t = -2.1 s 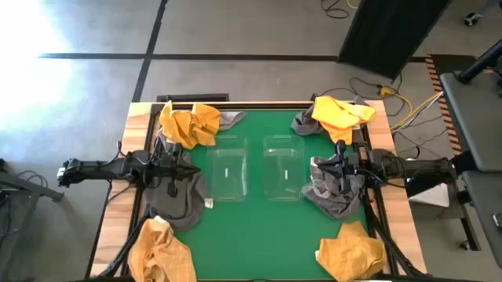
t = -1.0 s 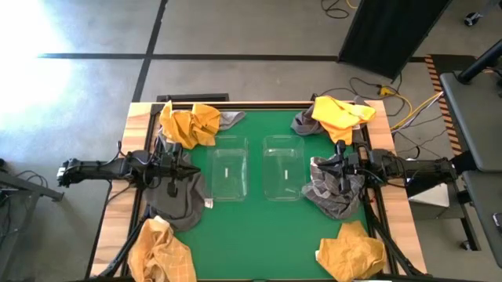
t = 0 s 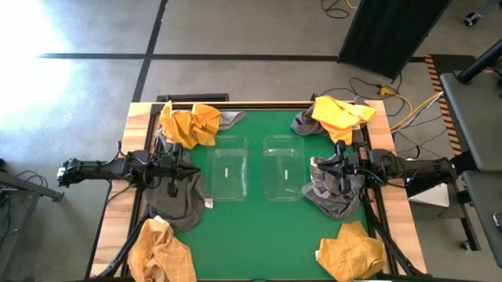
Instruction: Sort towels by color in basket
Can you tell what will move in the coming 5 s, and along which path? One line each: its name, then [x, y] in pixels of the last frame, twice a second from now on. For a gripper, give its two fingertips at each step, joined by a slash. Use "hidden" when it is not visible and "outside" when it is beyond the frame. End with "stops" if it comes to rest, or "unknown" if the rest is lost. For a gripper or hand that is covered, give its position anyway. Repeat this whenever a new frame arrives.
plain dark gray towel: [177, 192] [177, 192] [177, 192] [177, 192] [177, 192] [177, 192] [178, 191] [180, 180] [184, 171] [196, 172] [208, 173]
left gripper: [201, 169]/[201, 171] [200, 167]/[200, 169] [167, 132]/[174, 141] [170, 138]/[174, 151] [178, 155]/[168, 171] [187, 175]/[175, 183] [188, 184]/[185, 187] [185, 161]/[182, 163] [186, 143]/[184, 147] [204, 152]/[202, 155] [222, 160]/[220, 163]

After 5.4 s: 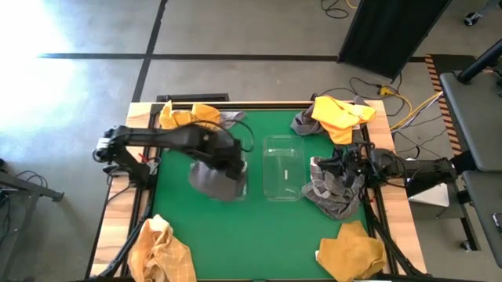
plain dark gray towel: [218, 174] [236, 164] [233, 167] [227, 171] stops
gray checkered towel: [334, 187] [334, 187] [334, 187] [334, 187] [334, 187] [334, 187] [334, 187] [331, 186] [303, 173] [247, 148] [224, 139]
left gripper: [237, 167]/[234, 170] [251, 154]/[248, 157] [241, 158]/[238, 161] [230, 163]/[221, 168] [226, 161]/[212, 169] [214, 160]/[203, 173] [207, 160]/[201, 178] [214, 158]/[212, 177] [216, 153]/[215, 169] [202, 153]/[201, 168] [195, 152]/[195, 166]
right gripper: [316, 162]/[316, 164] [316, 162]/[316, 164] [316, 162]/[316, 164] [318, 156]/[319, 161] [321, 153]/[324, 161] [321, 168]/[327, 180] [324, 181]/[329, 192] [322, 183]/[324, 187] [299, 167]/[300, 171] [259, 144]/[259, 148] [238, 137]/[238, 141]

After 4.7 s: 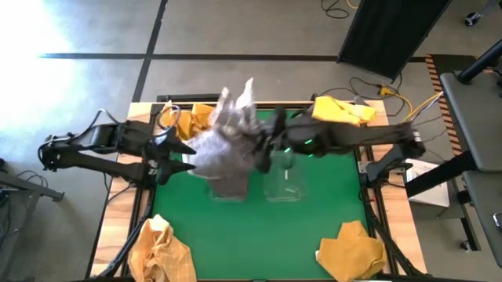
gray checkered towel: [225, 138] [224, 140] [223, 142] [222, 144] [202, 171] [218, 158] [222, 167] [227, 168] [221, 173] stops
left gripper: [197, 153]/[196, 167] [194, 151]/[194, 165] [191, 150]/[192, 164] [188, 148]/[190, 162] [173, 140]/[163, 154] [179, 141]/[183, 151] [188, 143]/[192, 154] [195, 145]/[199, 158] [189, 144]/[193, 157] [204, 148]/[204, 161] [219, 153]/[216, 166]
right gripper: [242, 136]/[242, 139] [235, 138]/[235, 142] [228, 141]/[228, 145] [220, 143]/[220, 147] [188, 171]/[189, 174] [206, 150]/[206, 154] [227, 161]/[227, 164] [235, 163]/[236, 167] [221, 173]/[223, 178] [224, 166]/[227, 175] [227, 160]/[232, 172]

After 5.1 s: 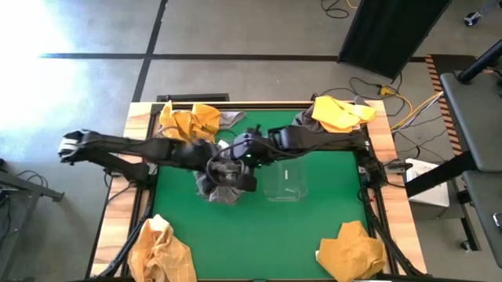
gray checkered towel: [222, 174] [224, 173] [227, 172] [231, 172] [233, 172] [231, 172] [229, 174] [229, 176] [235, 178] stops
clear plastic bin: [226, 169] [227, 169] [227, 169] [229, 169] [232, 169] [230, 169] [228, 170] [227, 171] [234, 172] [240, 174] [238, 174]
left gripper: [222, 154]/[218, 167] [228, 156]/[224, 168] [235, 159]/[230, 170] [228, 159]/[224, 169] [239, 158]/[236, 168] [237, 166]/[233, 172] [230, 168]/[226, 173] [227, 161]/[222, 166] [233, 162]/[228, 166] [239, 169]/[235, 173] [238, 172]/[234, 177]
right gripper: [227, 159]/[233, 172] [241, 156]/[246, 168] [255, 153]/[259, 164] [260, 156]/[264, 167] [260, 157]/[264, 168] stops

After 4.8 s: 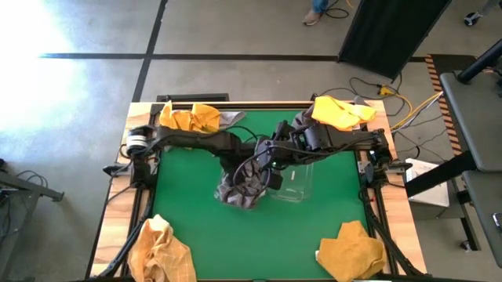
gray checkered towel: [239, 179] [236, 178] [232, 176] [230, 176] [229, 177] [228, 178] [227, 180] stops
clear plastic bin: [239, 174] [236, 173] [232, 173] [230, 173] [228, 174] [227, 175] [226, 179] stops
left gripper: [239, 172]/[235, 177] [236, 173]/[232, 177] [232, 173]/[228, 178] [230, 176]/[226, 181] [230, 181]/[226, 185] [229, 185]/[225, 190] [229, 186]/[225, 191] [230, 186]/[226, 190] [233, 183]/[229, 188] [236, 181]/[232, 186] [235, 175]/[230, 181]
right gripper: [264, 159]/[267, 170] [263, 158]/[267, 169] [263, 158]/[267, 169] [263, 158]/[267, 169] [264, 158]/[268, 169] [265, 159]/[269, 170] [278, 140]/[280, 153] [290, 125]/[290, 139] [296, 124]/[297, 134] [302, 123]/[303, 128] [305, 118]/[307, 122]

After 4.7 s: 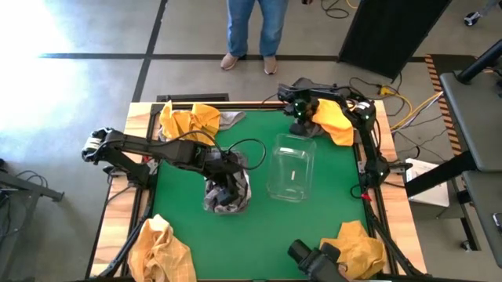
plain gray towel: [318, 121] [316, 118] [313, 115] [313, 111] [312, 107] [299, 112] [272, 133] [281, 138] [276, 145] [252, 154] [227, 164]
bright yellow towel: [338, 120] [331, 121] [324, 122] [325, 124] [326, 127] [321, 129] [317, 129] [316, 130] stops
left gripper: [238, 180]/[233, 186] [233, 171]/[228, 179] [229, 162]/[223, 171] [228, 140]/[227, 150] [231, 116]/[235, 128] [246, 101]/[251, 114] [264, 96]/[269, 111] [272, 96]/[278, 115] [266, 103]/[272, 123] [239, 123]/[242, 135] [212, 142]/[212, 148]
right gripper: [304, 122]/[306, 126] [306, 115]/[307, 119] [307, 109]/[309, 112] [307, 101]/[309, 104] [306, 94]/[307, 98] [301, 98]/[302, 102] [293, 107]/[294, 110] [287, 104]/[288, 107] [287, 102]/[287, 106] [294, 101]/[293, 107] [301, 100]/[299, 109]

